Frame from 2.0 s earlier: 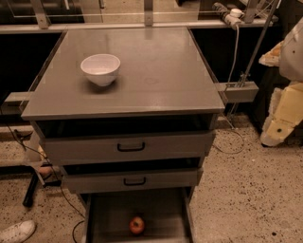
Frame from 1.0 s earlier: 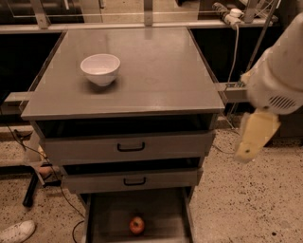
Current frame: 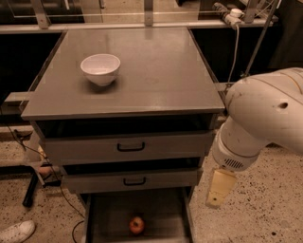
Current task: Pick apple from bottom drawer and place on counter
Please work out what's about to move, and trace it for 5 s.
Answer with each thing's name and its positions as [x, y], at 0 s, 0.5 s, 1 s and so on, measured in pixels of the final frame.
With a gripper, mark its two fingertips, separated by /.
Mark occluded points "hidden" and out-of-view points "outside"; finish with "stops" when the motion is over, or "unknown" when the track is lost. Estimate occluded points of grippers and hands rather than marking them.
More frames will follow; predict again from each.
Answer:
gripper with yellow fingers: [212, 207]/[216, 135] [201, 223]/[207, 155] [193, 232]/[200, 168] [185, 237]/[194, 178] [177, 241]/[188, 188] [174, 241]/[188, 189] [170, 241]/[183, 195] [166, 241]/[178, 200] [162, 241]/[173, 205] [157, 241]/[169, 208] [152, 241]/[166, 211]

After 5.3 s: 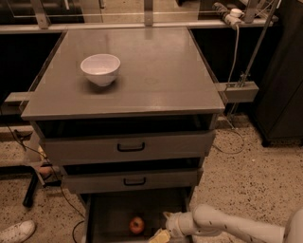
gripper with yellow fingers: [149, 241]/[163, 213] [147, 241]/[161, 214] [137, 241]/[155, 209] [133, 239]/[152, 205] [131, 239]/[151, 204] [128, 238]/[148, 204] [122, 240]/[142, 207] [121, 241]/[141, 208] [122, 241]/[141, 207] [124, 235]/[136, 212] [125, 232]/[134, 214]

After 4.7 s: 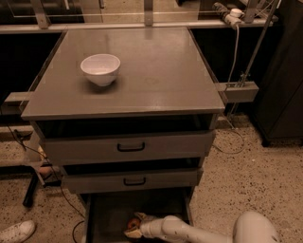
red apple: [135, 226] [135, 226] [135, 226] [136, 224] [137, 222] [138, 220] [139, 215] [146, 212] [149, 207] [151, 202] [153, 196]
gripper with yellow fingers: [125, 233]/[135, 214] [125, 232]/[134, 215] [125, 232]/[133, 216] [126, 230]/[134, 214] [126, 228]/[136, 212] [127, 225]/[137, 209] [128, 221]/[139, 204] [134, 217]/[145, 199] [137, 212]/[149, 194] [138, 207]/[152, 189] [140, 202]/[154, 184]

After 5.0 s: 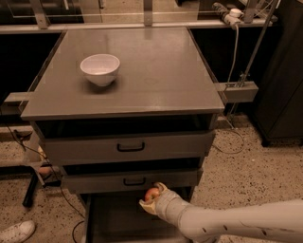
red apple: [153, 196] [155, 192] [157, 187] [158, 178] [162, 163] [165, 156] [168, 149] [173, 132] [179, 116] [182, 101] [178, 90]
gripper with yellow fingers: [140, 202]/[154, 184] [141, 198]/[157, 179] [143, 194]/[159, 174] [144, 184]/[161, 165] [146, 170]/[164, 149] [148, 163]/[167, 142] [151, 155]/[170, 134] [156, 139]/[176, 117] [160, 123]/[181, 99] [162, 108]/[183, 84] [159, 97]/[179, 74]

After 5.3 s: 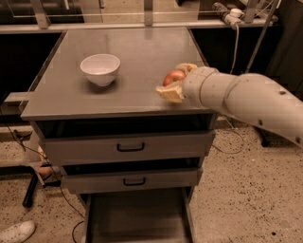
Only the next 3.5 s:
red apple: [176, 82] [171, 80] [166, 78] [163, 79] [162, 79] [161, 78] [162, 78] [164, 77]
gripper with yellow fingers: [157, 90]/[176, 67] [153, 87]/[171, 66] [149, 84]/[166, 65] [147, 83]/[163, 65] [146, 83]/[162, 65] [145, 83]/[161, 65] [145, 86]/[165, 64] [143, 92]/[170, 63]

